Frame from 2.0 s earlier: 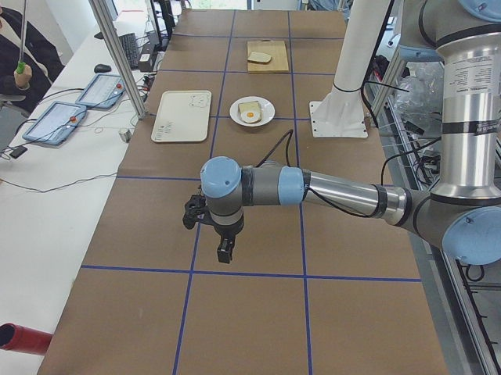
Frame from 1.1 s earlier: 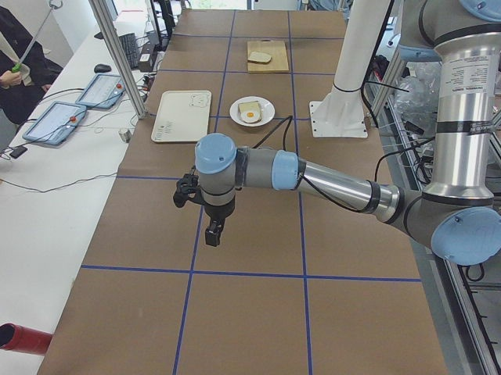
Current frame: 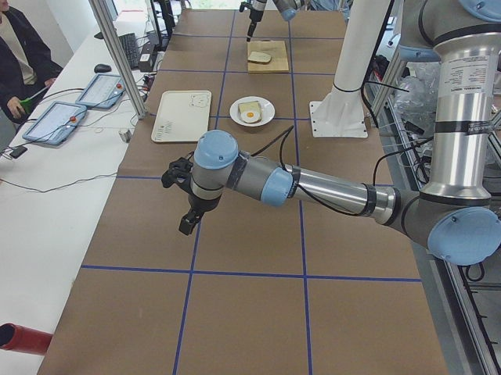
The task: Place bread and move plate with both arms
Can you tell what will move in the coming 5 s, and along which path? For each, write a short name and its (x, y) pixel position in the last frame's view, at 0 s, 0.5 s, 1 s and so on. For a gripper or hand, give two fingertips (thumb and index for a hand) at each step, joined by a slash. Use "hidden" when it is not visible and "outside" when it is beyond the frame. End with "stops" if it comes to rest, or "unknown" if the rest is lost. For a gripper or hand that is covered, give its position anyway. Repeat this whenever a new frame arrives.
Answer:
plain bread slice: (259, 57) (259, 57) (259, 57) (260, 58) (261, 58) (261, 58) (261, 57) (260, 56) (249, 62) (236, 70) (235, 80)
robot's right gripper: (251, 47)/(253, 43) (252, 59)/(255, 56) (255, 60)/(257, 57) (256, 61)/(257, 59) (257, 62)/(257, 61) (258, 61)/(258, 60) (258, 57)/(258, 57) (256, 54)/(256, 54) (246, 50)/(246, 50) (234, 61)/(235, 61) (239, 74)/(239, 74)

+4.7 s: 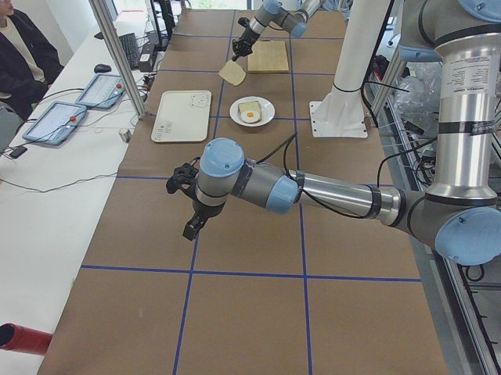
plain bread slice: (232, 73) (236, 84) (241, 96) (245, 104) (247, 106) stops
green-handled reacher stick: (38, 102) (38, 102) (38, 102) (38, 101) (38, 100) (37, 100) (37, 100) (37, 98) (35, 94) (33, 90) (32, 87)
robot's left gripper: (192, 236)/(210, 213) (192, 236)/(210, 213) (192, 236)/(210, 213) (191, 236)/(209, 214) (191, 236)/(209, 214) (192, 230)/(210, 207) (191, 207)/(210, 186) (213, 168)/(223, 146) (236, 142)/(239, 121) (254, 133)/(255, 115) (253, 133)/(253, 119)
robot's right gripper: (235, 66)/(236, 66) (241, 78)/(241, 78) (246, 90)/(246, 91) (252, 95)/(252, 95) (252, 93)/(258, 94) (241, 77)/(252, 72) (229, 47)/(234, 38) (239, 19)/(237, 11) (258, 8)/(257, 2) (265, 7)/(264, 1) (265, 7)/(264, 1)

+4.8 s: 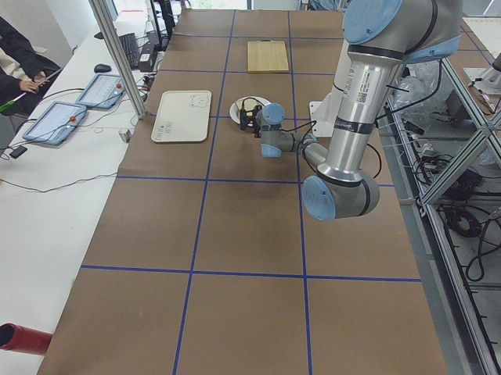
plain bread slice: (248, 107) (248, 107) (248, 107) (248, 107) (248, 106) (246, 103) (238, 96) (230, 89) (196, 93) (184, 98) (180, 103)
white round plate: (252, 111) (252, 111) (252, 111) (252, 111) (252, 110) (250, 108) (243, 100) (236, 93) (203, 96) (191, 100) (187, 105)
bread slice with fried egg: (250, 112) (250, 112) (250, 112) (250, 111) (249, 110) (248, 108) (240, 101) (232, 94) (199, 97) (187, 102) (183, 107)
robot's left gripper: (254, 132)/(254, 117) (255, 133)/(255, 119) (258, 129)/(258, 118) (260, 125)/(259, 118) (258, 124)/(258, 117) (258, 123)/(258, 118) (259, 114)/(259, 113) (248, 103)/(248, 102) (215, 103)/(215, 102) (197, 109)/(196, 108) (197, 113)/(195, 109)

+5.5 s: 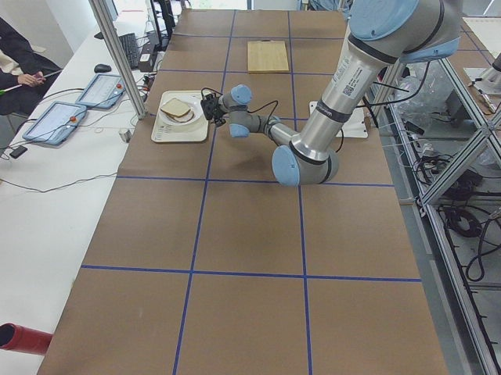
green-handled reacher stick: (30, 82) (30, 81) (31, 81) (32, 81) (33, 81) (34, 81) (33, 72) (30, 56) (28, 41) (20, 42) (11, 47)
human hand on the left: (33, 77)/(37, 83) (33, 76)/(37, 82) (33, 76)/(37, 82) (33, 77)/(36, 82) (32, 79)/(36, 84) (32, 81)/(35, 86) (28, 83)/(31, 88) (23, 85)/(26, 89) (18, 86)/(21, 90) (18, 83)/(22, 88) (20, 79)/(24, 84)
human hand on the right: (39, 75)/(44, 79) (39, 75)/(44, 79) (40, 74)/(43, 79) (40, 74)/(43, 79) (40, 74)/(43, 78) (39, 74)/(43, 78) (37, 65)/(41, 69) (32, 50)/(38, 55) (28, 36)/(34, 41) (19, 31)/(25, 36) (9, 30)/(15, 34)
robot's left gripper: (211, 121)/(205, 105) (219, 139)/(220, 121) (202, 183)/(212, 168) (189, 236)/(205, 216) (202, 267)/(218, 242) (213, 278)/(226, 251) (216, 280)/(229, 253) stops

